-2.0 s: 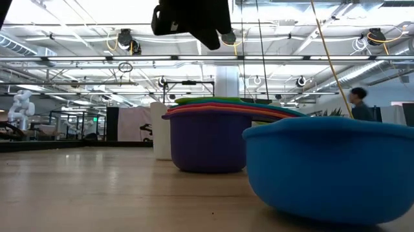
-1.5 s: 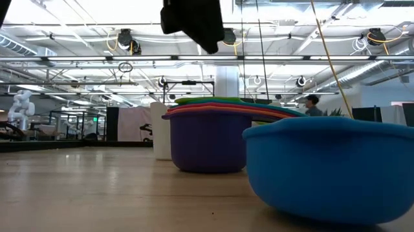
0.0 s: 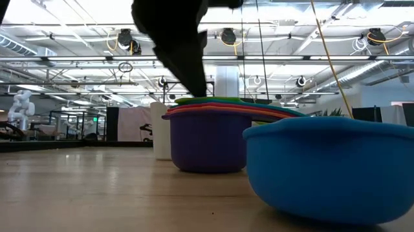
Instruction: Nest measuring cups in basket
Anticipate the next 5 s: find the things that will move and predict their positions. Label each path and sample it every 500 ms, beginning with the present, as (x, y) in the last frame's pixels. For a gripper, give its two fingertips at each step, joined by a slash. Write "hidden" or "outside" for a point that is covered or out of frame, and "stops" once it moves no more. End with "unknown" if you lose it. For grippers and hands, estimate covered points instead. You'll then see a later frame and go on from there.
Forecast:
purple measuring cup: (215, 139) (212, 139) (210, 139) (208, 139) (208, 139) (208, 139) (208, 139) (208, 139) (203, 139) (203, 139) (202, 132)
orange measuring cup: (215, 133) (213, 133) (211, 133) (209, 133) (208, 133) (208, 133) (208, 133) (208, 133) (204, 133) (204, 133) (203, 126)
red measuring cup: (215, 127) (213, 127) (211, 127) (209, 127) (208, 127) (208, 127) (208, 127) (208, 127) (204, 128) (204, 128) (204, 121)
teal measuring cup: (216, 121) (214, 120) (211, 120) (210, 119) (210, 120) (210, 121) (210, 121) (210, 121) (206, 122) (206, 122) (206, 114)
green measuring cup: (212, 113) (210, 113) (207, 113) (207, 111) (206, 113) (206, 113) (206, 113) (206, 113) (205, 113) (205, 112) (204, 103)
robot's left gripper: (205, 99)/(204, 93) (213, 104)/(213, 98) (212, 101)/(212, 99) (214, 93)/(214, 93) (211, 80)/(211, 80) (204, 57)/(204, 54) (204, 85)/(202, 70) (208, 106)/(207, 95) (207, 111)/(207, 107) (205, 109)/(205, 107) (205, 90)/(205, 89)

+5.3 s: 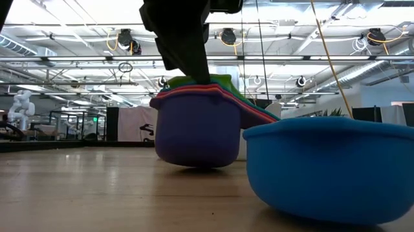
purple measuring cup: (202, 128) (202, 128) (202, 128) (203, 127) (208, 129) (217, 133) (226, 137) (223, 137) (222, 139) (220, 139) (217, 139)
orange measuring cup: (203, 121) (203, 121) (203, 121) (204, 119) (209, 121) (218, 125) (227, 129) (224, 130) (223, 131) (220, 131) (218, 132)
red measuring cup: (204, 115) (204, 115) (204, 115) (204, 113) (210, 114) (218, 118) (227, 123) (224, 124) (223, 125) (221, 124) (219, 125)
teal measuring cup: (206, 108) (206, 108) (206, 107) (206, 105) (211, 107) (219, 112) (227, 116) (225, 117) (224, 117) (221, 117) (219, 117)
green measuring cup: (204, 96) (204, 95) (204, 94) (207, 91) (210, 93) (213, 100) (216, 107) (213, 107) (212, 104) (211, 103) (209, 104)
robot's left gripper: (206, 84)/(206, 83) (207, 84)/(207, 83) (209, 84)/(209, 84) (212, 79)/(212, 76) (212, 79)/(212, 75) (217, 77)/(217, 75) (222, 120)/(227, 109) (230, 113)/(231, 110) (223, 118)/(226, 109) (219, 110)/(220, 105) (219, 106)/(220, 102)

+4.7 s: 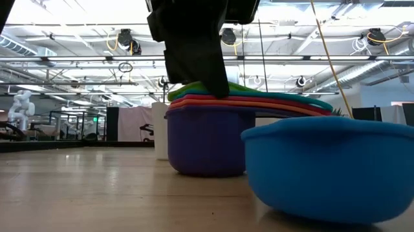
purple measuring cup: (218, 139) (217, 139) (216, 140) (217, 140) (217, 140) (217, 140) (223, 129) (230, 116) (240, 119) stops
red measuring cup: (219, 124) (218, 125) (217, 127) (218, 126) (218, 126) (218, 124) (223, 120) (228, 116) hidden hidden hidden
teal measuring cup: (220, 116) (219, 117) (218, 120) (219, 118) (219, 118) (219, 116) (222, 113) (225, 110) (230, 116) hidden hidden
blue measuring cup: (331, 168) (334, 169) (332, 169) (332, 169) (332, 169) (332, 169) (332, 169) (332, 169) (408, 179) stops
robot's left gripper: (221, 105)/(222, 103) (219, 107)/(220, 103) (217, 112)/(218, 104) (221, 105)/(222, 101) (220, 106)/(221, 102) (215, 100)/(215, 96) (221, 73)/(222, 70) (226, 74)/(227, 73) (223, 76)/(223, 75) (226, 80)/(226, 80) (272, 39)/(272, 39)
robot's right gripper: outside outside outside outside outside outside outside outside outside outside/(359, 7) outside/(346, 13)

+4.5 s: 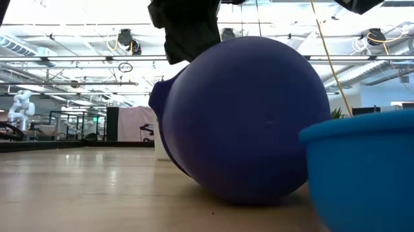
robot's left gripper: (226, 80)/(226, 80) (272, 39)/(272, 39) (288, 67)/(289, 67) (295, 47)/(295, 46) (265, 45)/(265, 44) (240, 122)/(240, 121) (223, 147)/(222, 146) (190, 148)/(187, 150) (186, 76)/(181, 71) (186, 20)/(178, 8) (206, 41)/(203, 23)
robot's right gripper: outside/(359, 7) outside/(346, 13) (374, 51)/(363, 55) (365, 40)/(359, 44) (358, 39)/(354, 43) (356, 37)/(352, 42) (349, 41)/(345, 44) (343, 42)/(339, 45) (335, 28)/(330, 35) (306, 4)/(292, 22) (305, 27)/(286, 46)

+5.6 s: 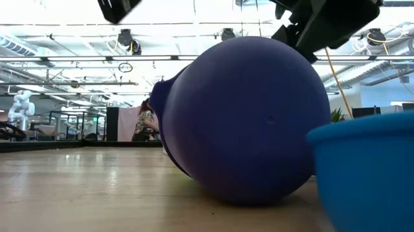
purple measuring cup: (243, 120) (243, 120) (243, 120) (243, 120) (238, 121) (226, 119) (210, 119) (211, 87) (232, 62) (264, 127) (260, 132)
orange measuring cup: hidden hidden hidden hidden hidden (215, 119) (207, 117) (210, 83) (231, 57) (261, 120) (258, 125)
red measuring cup: hidden hidden hidden hidden hidden (212, 120) (205, 116) (209, 79) (230, 54) (258, 115) (256, 120)
teal measuring cup: hidden hidden hidden hidden (213, 122) (207, 121) (200, 114) (205, 72) (227, 47) (254, 106) (254, 112)
robot's left gripper: outside outside outside (209, 31)/outside (252, 12)/outside (263, 28)/outside (259, 26)/outside (255, 29)/outside (252, 19)/outside (221, 9)/outside (234, 32)/(248, 14)
robot's right gripper: (295, 50)/(277, 66) (306, 65)/(282, 79) (321, 96)/(265, 121) (331, 128)/(270, 146) (292, 136)/(257, 146) (285, 139)/(263, 143) (254, 136)/(253, 136) (253, 77)/(253, 75) (278, 72)/(277, 68) (293, 102)/(293, 99) (290, 107)/(287, 94)

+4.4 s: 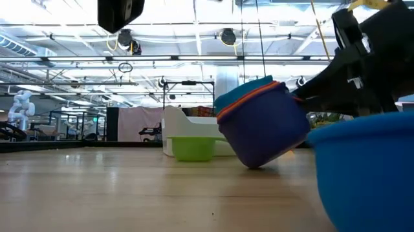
purple measuring cup: (265, 126) (261, 131) (256, 136) (255, 139) stops
orange measuring cup: (261, 119) (258, 124) (255, 130) (255, 133) stops
red measuring cup: (259, 113) (257, 119) (254, 125) (254, 127) stops
teal measuring cup: (254, 105) (254, 111) (253, 117) (254, 120) stops
blue measuring cup: (412, 179) (412, 179) (412, 179) (412, 179) (412, 179) (412, 179) (412, 179) (412, 179) (412, 179) (401, 150) (375, 104)
robot's left gripper: outside (233, 33)/(247, 15) (232, 29)/(246, 9) (230, 12)/outside (229, 10)/outside (188, 61)/(199, 47) (109, 97)/(118, 90) (117, 93)/(126, 86) (119, 87)/(129, 78) (127, 80)/(137, 70) (135, 73)/(145, 62)
robot's right gripper: (294, 101)/(293, 98) (290, 104)/(288, 96) (294, 119)/(288, 104) (301, 119)/(291, 101) (343, 92)/(317, 78) outside outside/(395, 0) outside outside outside outside

